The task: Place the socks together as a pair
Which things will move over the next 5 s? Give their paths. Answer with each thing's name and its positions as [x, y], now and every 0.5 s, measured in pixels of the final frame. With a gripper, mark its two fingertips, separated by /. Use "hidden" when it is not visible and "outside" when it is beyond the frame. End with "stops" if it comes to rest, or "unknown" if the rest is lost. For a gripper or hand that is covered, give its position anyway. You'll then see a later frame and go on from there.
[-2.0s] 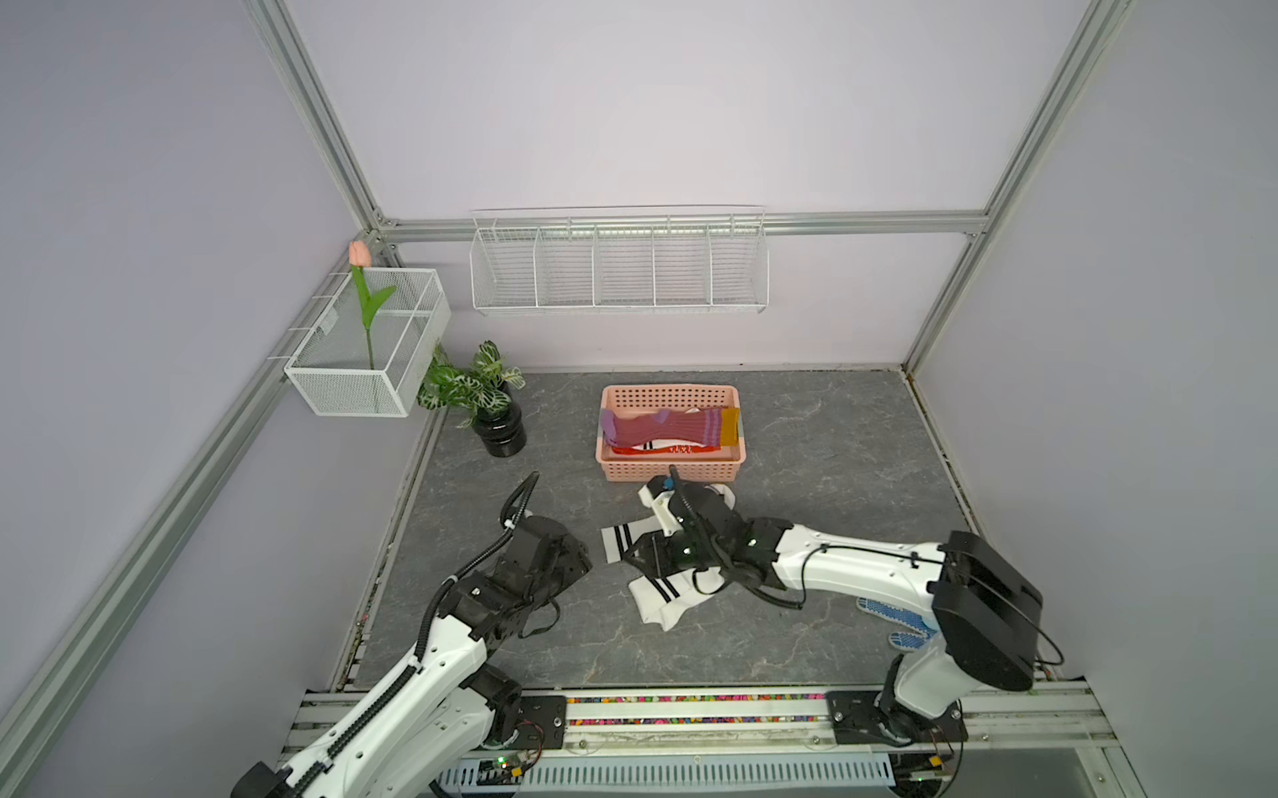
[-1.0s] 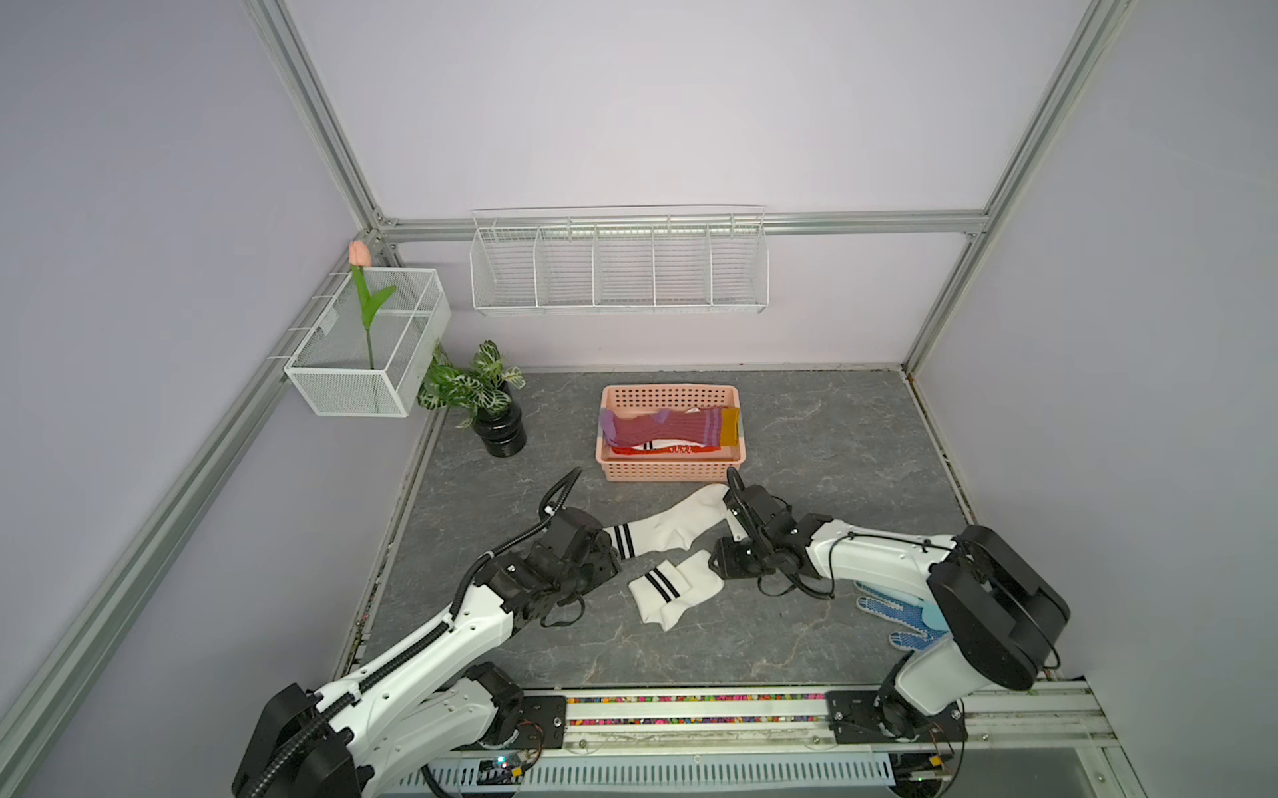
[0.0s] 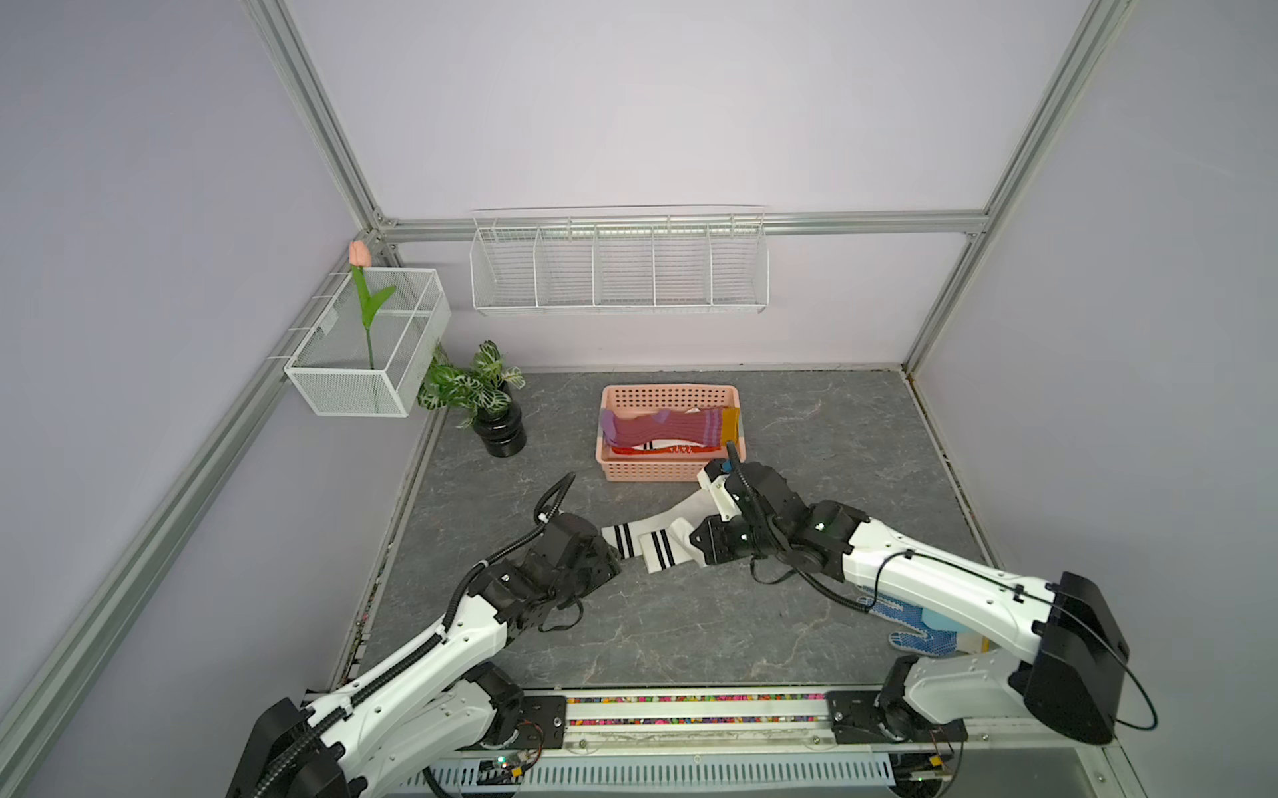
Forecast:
robot's left gripper: [588, 575]/[618, 554] [619, 575]/[642, 562] [637, 571]/[653, 563] [651, 565]/[654, 564] [653, 557]/[655, 557] [636, 543]/[638, 542] [615, 539]/[617, 539] [616, 537]/[617, 536] [616, 543]/[617, 542] [614, 545]/[615, 545] [604, 547]/[624, 543]
robot's right gripper: [691, 540]/[692, 539] [715, 524]/[717, 523] [720, 522]/[721, 522] [723, 522]/[725, 522] [732, 517]/[733, 517] [740, 493]/[742, 493] [731, 485]/[733, 485] [737, 483]/[739, 483] [734, 493]/[736, 493] [729, 489]/[732, 489] [723, 491]/[740, 490]

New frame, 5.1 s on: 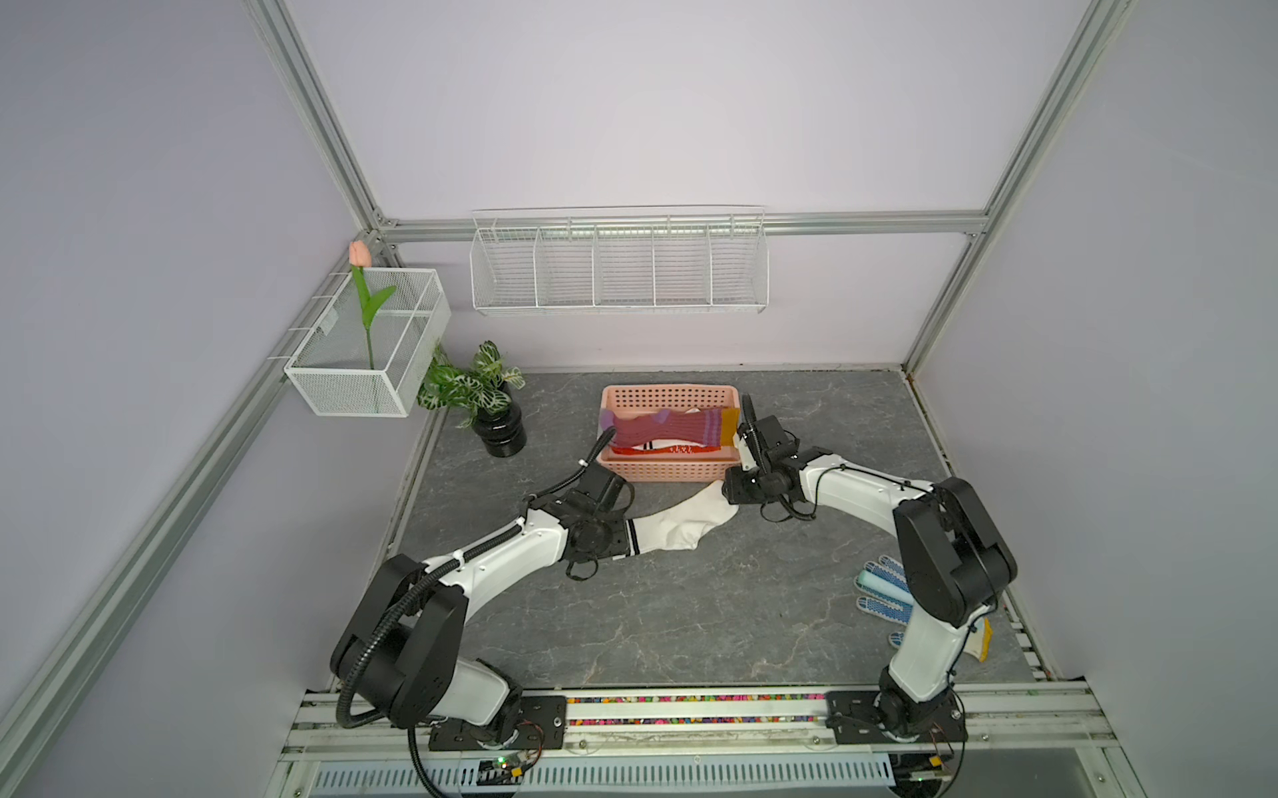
white sock with black stripes: [681, 521] [681, 521] [681, 521] [681, 521] [683, 532] [691, 501] [685, 415] [675, 415] [673, 423] stops
white sock with black stripes: [681, 521] [681, 521] [681, 521] [681, 521] [683, 532] [691, 501] [685, 415] [675, 415] [673, 423] stops
robot's left gripper: [600, 546]/[626, 540] [598, 553]/[629, 542] [602, 558]/[629, 547] [611, 552]/[627, 545] [618, 552]/[620, 551] [625, 500]/[627, 500] [613, 412]/[615, 412] [614, 406]/[616, 406] [612, 418]/[616, 418] [606, 404]/[642, 405] [563, 402]/[616, 397]
robot's right gripper: [723, 491]/[743, 490] [723, 490]/[746, 492] [720, 495]/[740, 497] [723, 498]/[730, 500] [730, 515]/[732, 515] [745, 479]/[747, 479] [740, 401]/[743, 402] [725, 398]/[728, 399] [718, 408]/[727, 408] [719, 396]/[743, 397] [789, 400]/[836, 401]

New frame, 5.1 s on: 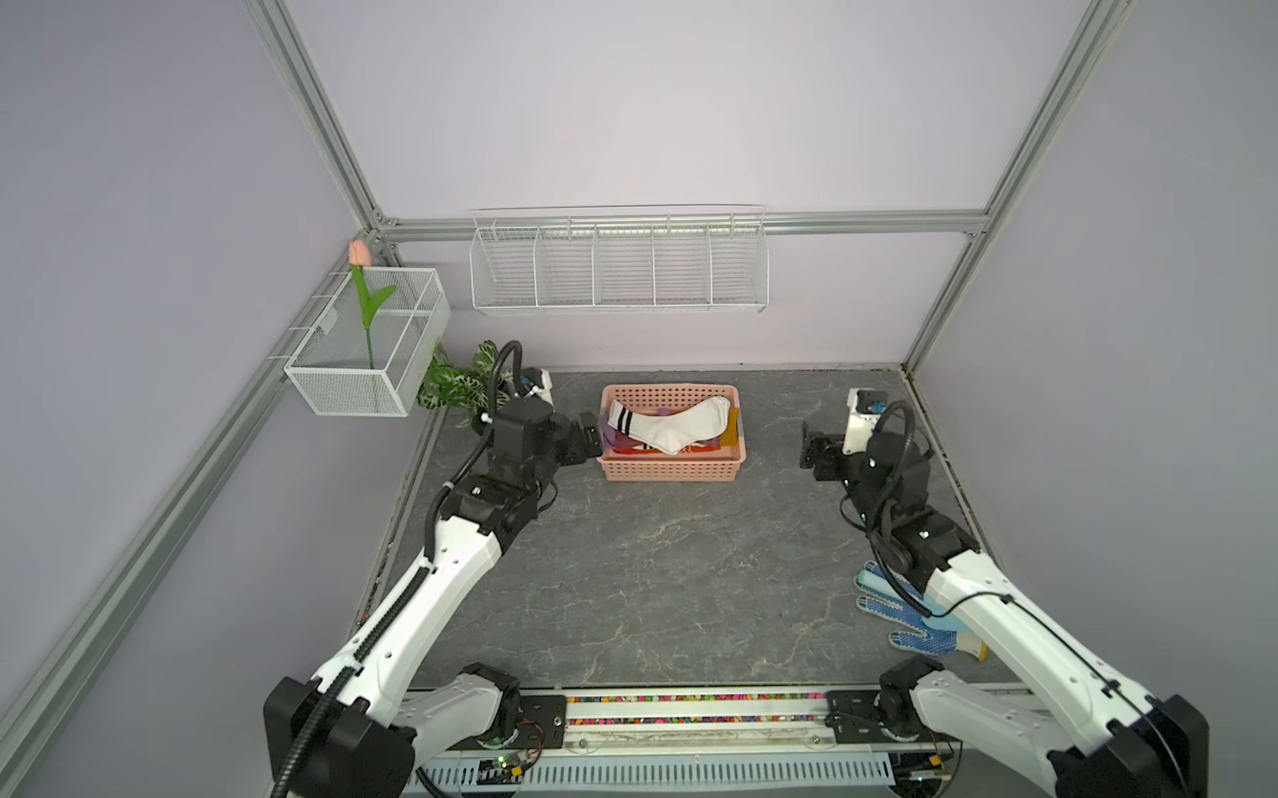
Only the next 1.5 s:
robot's left gripper: [541, 424]/[595, 416] [448, 500]/[499, 474] [470, 491]/[520, 475] [473, 483]/[523, 469]
robot's right gripper: [805, 424]/[854, 424] [858, 482]/[905, 491] [844, 472]/[889, 477] [843, 472]/[887, 477]

